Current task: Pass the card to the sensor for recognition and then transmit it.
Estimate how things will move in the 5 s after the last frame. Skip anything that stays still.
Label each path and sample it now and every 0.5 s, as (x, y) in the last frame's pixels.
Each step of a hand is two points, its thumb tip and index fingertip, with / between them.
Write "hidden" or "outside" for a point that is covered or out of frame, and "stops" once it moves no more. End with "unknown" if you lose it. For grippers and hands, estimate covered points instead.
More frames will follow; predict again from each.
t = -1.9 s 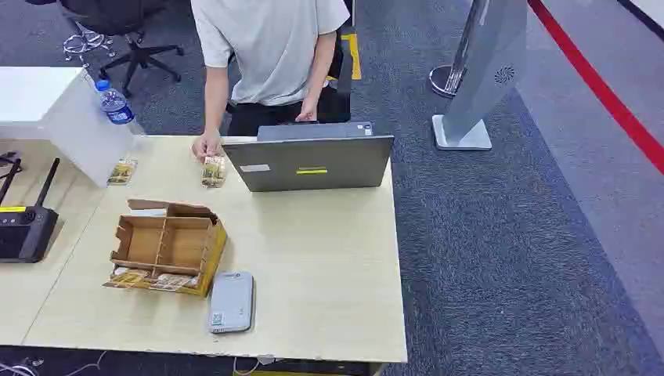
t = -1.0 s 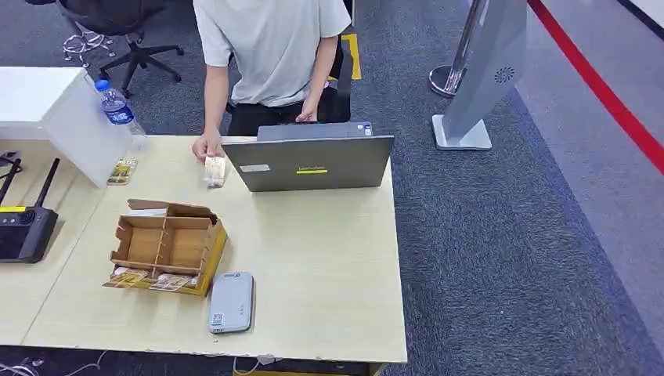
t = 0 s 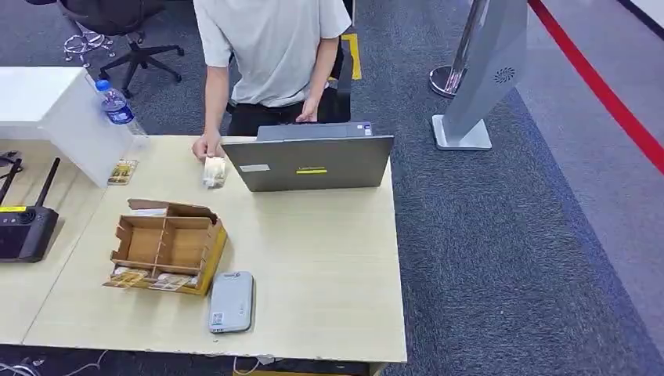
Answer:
yellow printed card: (214, 171) (145, 148) (77, 125) (32, 106) (81, 104) (131, 102) (175, 154) (217, 241) (226, 283) hidden hidden
grey robot hand: outside outside outside (16, 118)/(12, 105) (73, 113)/(68, 96) (129, 109)/(123, 87) (178, 159)/(175, 138) (222, 245)/(225, 230) (229, 289)/(237, 275) (221, 239)/(224, 226) (197, 173)/(191, 143)
human hand on the left: (212, 155)/(203, 159) (152, 137)/(149, 144) (92, 118)/(94, 129) (61, 104)/(66, 116) (143, 106)/(145, 117) (225, 107)/(224, 118) (252, 110)/(252, 120) (241, 113)/(245, 123) (233, 122)/(231, 131) stops
human hand on the right: (298, 118)/(305, 124) (297, 118)/(304, 124) (296, 118)/(304, 124) (295, 117)/(302, 123) (292, 112)/(295, 117) (289, 107)/(288, 112) (279, 104)/(280, 109) (265, 103)/(272, 108) (254, 113)/(263, 118) (256, 111)/(261, 119) (246, 97)/(244, 108)

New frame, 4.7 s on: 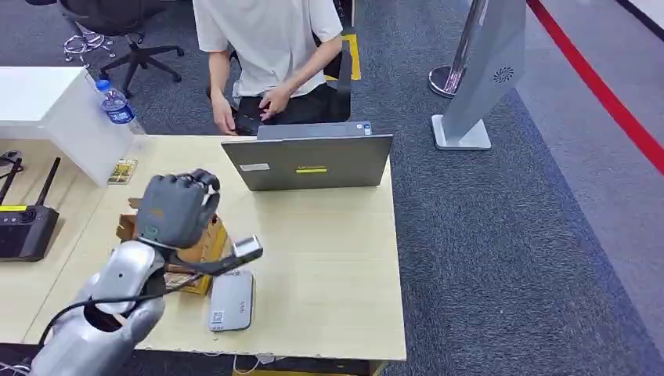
yellow printed card: hidden hidden (202, 76) (235, 91) (275, 109) (291, 116) (289, 114) (281, 113) (242, 109) (225, 142) (218, 156)
grey robot hand: (216, 196)/(215, 184) (184, 157)/(175, 116) (153, 117)/(136, 49) (150, 190)/(143, 121) (154, 291)/(162, 227) (155, 323)/(164, 262) (154, 309)/(154, 248) (153, 298)/(146, 236) (158, 296)/(148, 235) (158, 297)/(150, 235) (157, 292)/(155, 254)
human hand on the right: (260, 106)/(262, 117) (236, 91)/(232, 102) (211, 76)/(201, 86) (237, 86)/(231, 95) (274, 102)/(275, 109) (289, 107)/(292, 115) (288, 106)/(291, 113) (280, 105)/(284, 112) (245, 105)/(249, 111) (231, 129)/(235, 136) (226, 138)/(231, 146)

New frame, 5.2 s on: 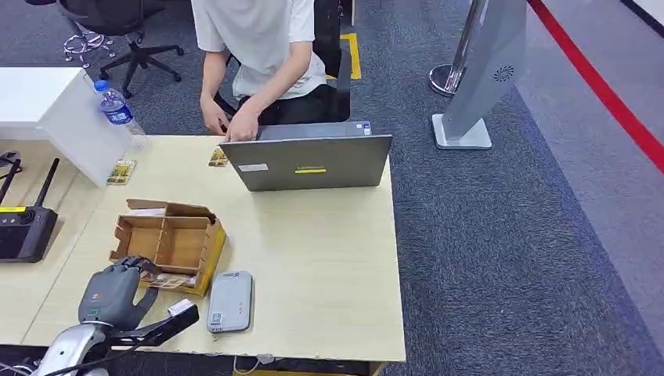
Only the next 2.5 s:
yellow printed card: (170, 281) (163, 283) (144, 205) (125, 127) (123, 82) (173, 150)
grey robot hand: (155, 286)/(158, 271) (145, 284)/(149, 274) (132, 208)/(133, 196) (119, 133)/(118, 117) (105, 77)/(98, 45) (88, 96)/(70, 9)
human hand on the right: (227, 138)/(233, 145) (227, 139)/(234, 145) (187, 114)/(191, 124) (147, 89)/(147, 102) (128, 85)/(124, 99) (179, 144)/(170, 154)

